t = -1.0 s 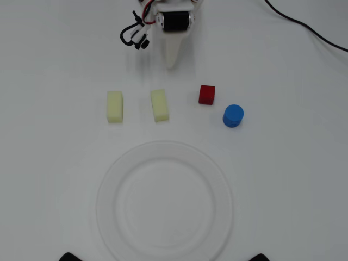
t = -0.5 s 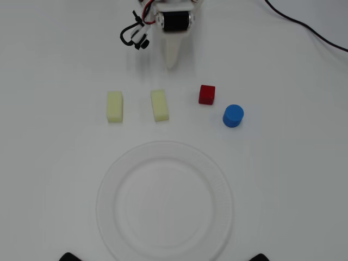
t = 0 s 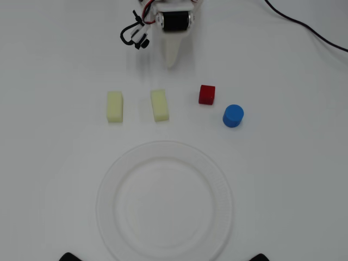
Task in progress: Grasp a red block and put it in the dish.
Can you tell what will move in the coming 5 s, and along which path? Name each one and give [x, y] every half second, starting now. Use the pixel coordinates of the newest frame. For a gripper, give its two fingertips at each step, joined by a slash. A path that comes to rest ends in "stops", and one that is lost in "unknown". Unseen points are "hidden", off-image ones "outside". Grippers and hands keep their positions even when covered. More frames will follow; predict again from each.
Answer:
red block: [207, 95] [207, 95] [207, 95] [207, 95] [206, 92] [189, 100] [162, 148] [165, 178] [170, 175] [175, 191] [175, 192]
white robot gripper: [170, 67]/[170, 65] [177, 61]/[175, 57] [208, 88]/[202, 68] [218, 109]/[209, 81] [210, 103]/[205, 88] [191, 111]/[187, 99] [164, 161]/[161, 147] [168, 192]/[164, 175] [173, 190]/[169, 173] [174, 191]/[167, 166] [178, 116]/[162, 95]

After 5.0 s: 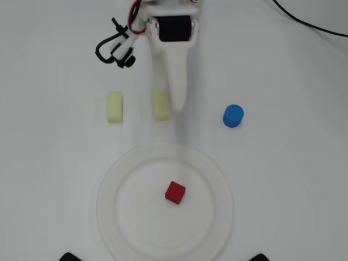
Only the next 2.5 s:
white robot gripper: [178, 110]/[162, 90] [175, 93]/[167, 75] [177, 87]/[171, 70] [176, 79]/[173, 68] [172, 68]/[172, 66] [173, 68]/[172, 66]

